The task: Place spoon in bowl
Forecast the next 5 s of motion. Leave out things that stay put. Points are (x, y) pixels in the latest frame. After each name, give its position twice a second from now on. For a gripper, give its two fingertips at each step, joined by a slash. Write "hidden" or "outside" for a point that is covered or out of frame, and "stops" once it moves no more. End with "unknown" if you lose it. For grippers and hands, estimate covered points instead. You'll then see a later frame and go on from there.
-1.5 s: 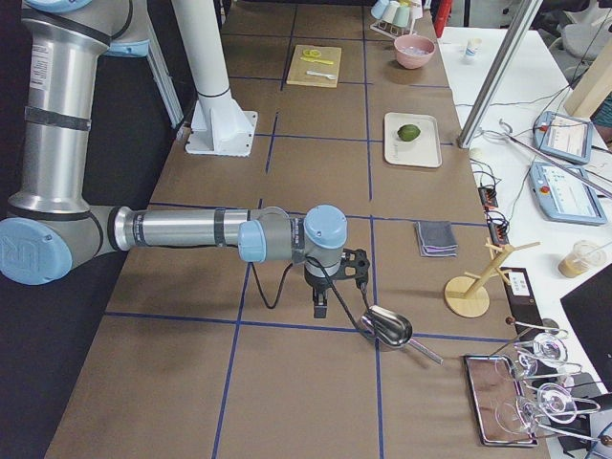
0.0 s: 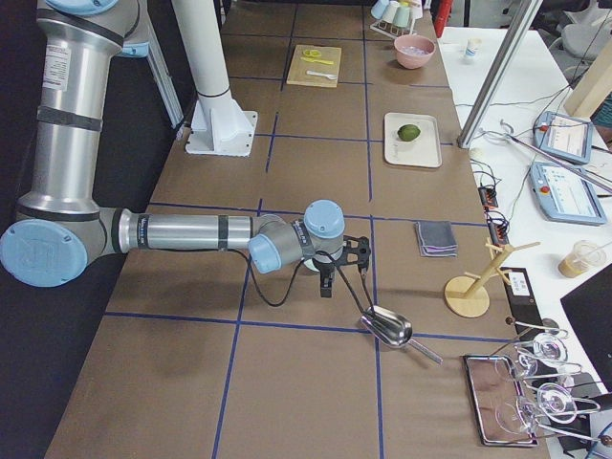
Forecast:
light green bowl: (320, 258) (320, 258) (320, 258) (320, 258) (323, 240) (328, 190) (333, 137) (340, 132) stops
robot's left gripper: outside outside outside outside outside outside outside outside outside outside (341, 19)/(335, 24)
robot's right gripper: (330, 260)/(328, 290) (321, 256)/(321, 283) (318, 256)/(319, 282) (324, 261)/(324, 278) (325, 259)/(325, 261) (326, 198)/(326, 199) (328, 146)/(328, 147) (336, 142)/(335, 143) (337, 141)/(336, 143) (342, 127)/(337, 141) (355, 131)/(347, 152)

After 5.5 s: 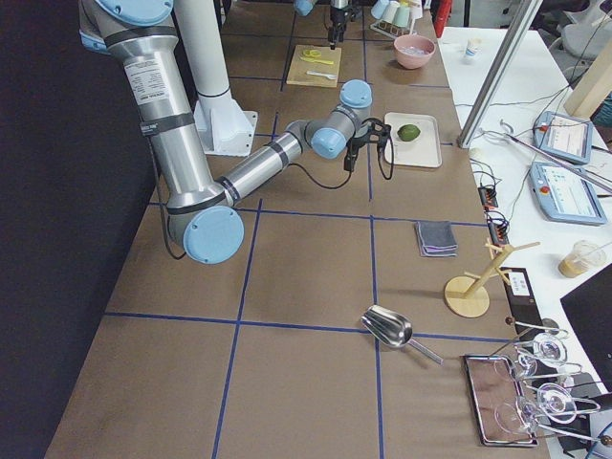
white spoon: (322, 75) (322, 75) (322, 75) (322, 75) (323, 75) (326, 76) (331, 80) (334, 92) (333, 106) (333, 120) (333, 128)
robot's left gripper: (340, 45)/(333, 53) (334, 63)/(326, 71) (328, 69)/(322, 77) (326, 71)/(321, 78) (324, 74)/(322, 77) (325, 74)/(323, 75) (334, 80)/(332, 81) (337, 99)/(336, 101) (339, 117)/(338, 118) (337, 121)/(335, 123) (340, 120)/(337, 125)
robot's right gripper: (359, 150)/(351, 172) (357, 158)/(350, 180) (358, 160)/(351, 181) (358, 159)/(352, 181) (357, 159)/(350, 180) (355, 160)/(349, 181) (359, 162)/(352, 184) (362, 165)/(354, 186) stops

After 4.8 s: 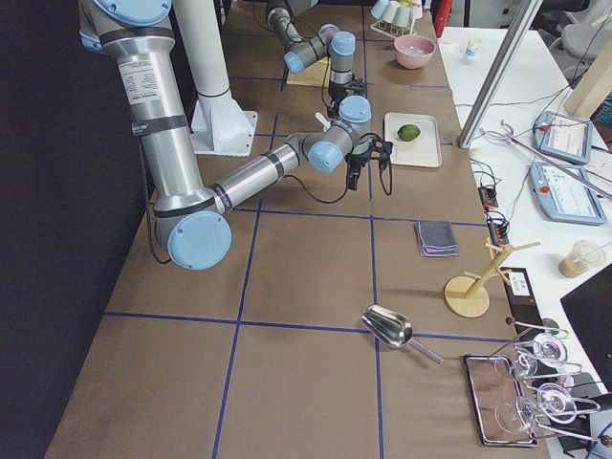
robot's left gripper: (339, 121)/(336, 124) (347, 113)/(343, 120) (360, 77)/(354, 88) (361, 37)/(355, 45) outside/(347, 4) outside stops
robot's right gripper: (362, 167)/(355, 189) (359, 169)/(352, 191) (357, 197)/(353, 223) (355, 227)/(356, 255) (352, 254)/(355, 285) (342, 271)/(345, 302) (334, 272)/(336, 303) (332, 272)/(334, 304) (331, 272)/(332, 304) stops

